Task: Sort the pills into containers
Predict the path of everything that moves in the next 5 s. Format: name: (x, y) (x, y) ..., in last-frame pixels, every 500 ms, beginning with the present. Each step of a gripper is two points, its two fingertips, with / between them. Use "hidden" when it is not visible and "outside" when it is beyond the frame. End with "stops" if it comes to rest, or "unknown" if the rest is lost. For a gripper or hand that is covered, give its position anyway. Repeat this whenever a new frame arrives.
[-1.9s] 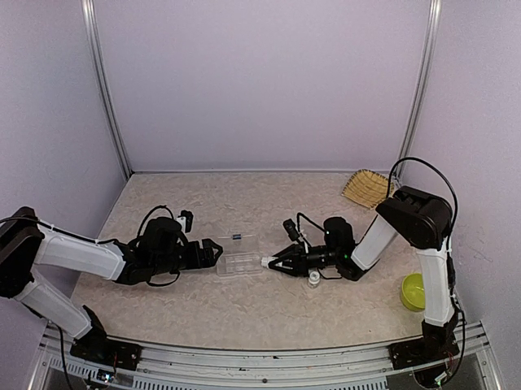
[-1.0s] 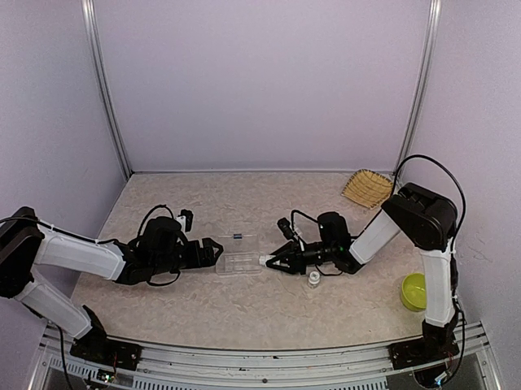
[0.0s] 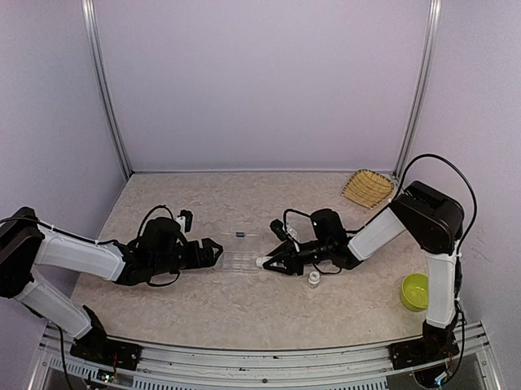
white pill bottle: (268, 261) (266, 261) (265, 261) (264, 260) (263, 260) (261, 260) stops

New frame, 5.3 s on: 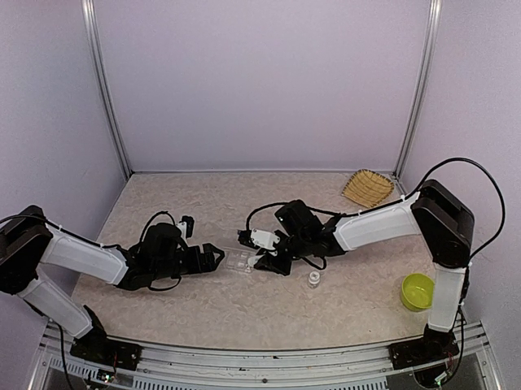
white pill bottle: (257, 260) (257, 262) (264, 263) (265, 260) (268, 254) (275, 246) (283, 233) (292, 218) (303, 204) (310, 198) (312, 200)
robot's left gripper: (199, 258)/(223, 254) (199, 258)/(223, 254) (199, 258)/(223, 254) (197, 257)/(221, 253) (195, 253)/(220, 249) (187, 243)/(212, 238) (183, 246)/(208, 240) (172, 252)/(199, 248) (175, 255)/(199, 253) (178, 251)/(198, 250) (180, 250)/(196, 250)
robot's right gripper: (256, 268)/(259, 257) (256, 269)/(258, 259) (262, 268)/(265, 259) (263, 264)/(266, 256) (264, 259)/(266, 252) (274, 249)/(273, 243) (284, 240)/(282, 237) (292, 219)/(288, 216) (303, 211)/(298, 205) (308, 206)/(307, 196) (309, 206)/(309, 196)

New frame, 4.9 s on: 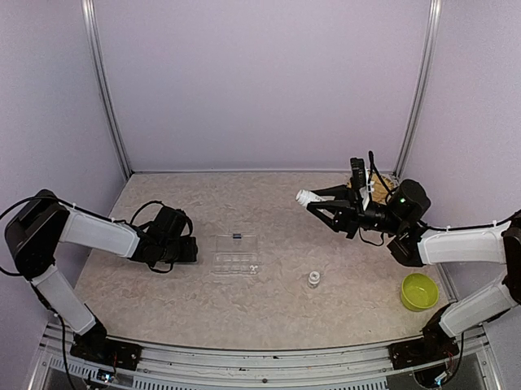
white pill bottle: (312, 200) (313, 200) (313, 200) (312, 201) (310, 203) (300, 213) (283, 218) (274, 219) (270, 220) stops
white bottle cap: hidden hidden hidden hidden hidden hidden (231, 220) (238, 211) (247, 216) (250, 217) (252, 215)
robot's left gripper: (180, 250)/(196, 250) (181, 252)/(195, 252) (181, 253)/(194, 253) (182, 254)/(191, 253) (184, 253)/(192, 253) (200, 224)/(207, 224) (227, 219)/(232, 221) (237, 209)/(238, 212) (246, 214)/(247, 217) (249, 215)/(249, 218) (252, 214)/(252, 217)
robot's right gripper: (308, 206)/(309, 196) (309, 205)/(310, 196) (309, 205)/(310, 196) (308, 206)/(309, 197) (307, 208)/(307, 198) (295, 220)/(295, 210) (280, 224)/(279, 214) (272, 225)/(270, 215) (269, 227)/(267, 216) (265, 229)/(263, 218) (263, 229)/(261, 218)

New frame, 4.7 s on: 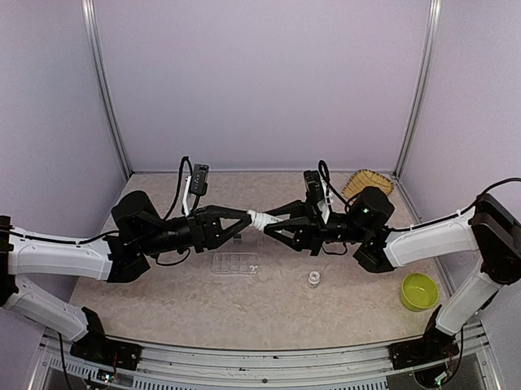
white pill bottle: (267, 222) (266, 219) (266, 217) (265, 215) (265, 214) (267, 211) (268, 209) (267, 209) (265, 211) (262, 213) (257, 219)
white bottle cap: (251, 218) (252, 214) (253, 212) (253, 211) (253, 210) (255, 205) (256, 203) (255, 203) (253, 205) (251, 207) (245, 214)
robot's left gripper: (250, 216)/(250, 218) (252, 213)/(253, 215) (251, 208)/(254, 209) (252, 206)/(256, 205) (255, 208)/(261, 206) (248, 211)/(263, 209) (240, 203)/(253, 203) (246, 203)/(260, 201) (252, 202)/(263, 201) stops
robot's right gripper: (265, 229)/(263, 218) (262, 227)/(261, 216) (262, 222)/(261, 211) (260, 218)/(261, 208) (261, 220)/(262, 209) (263, 218)/(264, 206) (264, 215)/(265, 204) (263, 214)/(265, 204) (262, 215)/(264, 205) (260, 217)/(262, 208) (251, 226)/(252, 216)

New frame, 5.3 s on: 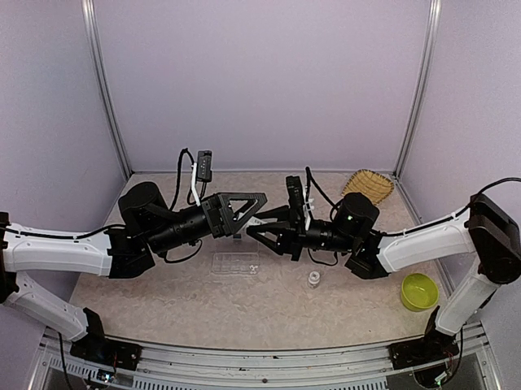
white pill bottle: (253, 224) (257, 215) (262, 210) (262, 212) (260, 215) (259, 216) (258, 217) (259, 217) (261, 214) (260, 216) (257, 219)
white bottle cap: (242, 219) (247, 210) (251, 205) (250, 207) (249, 210) (248, 212) (247, 212) (248, 212) (250, 210) (249, 211) (247, 215)
robot's right gripper: (248, 230)/(250, 220) (254, 220)/(256, 210) (260, 213)/(264, 203) (260, 214)/(263, 204) (257, 219)/(260, 209) (255, 222)/(258, 212) (255, 223)/(257, 213) (255, 222)/(258, 212) (258, 218)/(262, 208) (258, 219)/(261, 209) (255, 224)/(257, 214)

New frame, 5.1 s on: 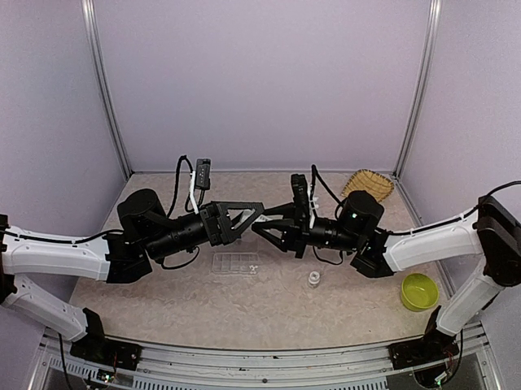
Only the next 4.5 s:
robot's left gripper: (251, 206)/(262, 207) (251, 206)/(262, 207) (249, 211)/(263, 210) (244, 211)/(257, 206) (247, 214)/(255, 210) (250, 215)/(255, 212) (251, 214)/(254, 212) (250, 213)/(253, 212) stops

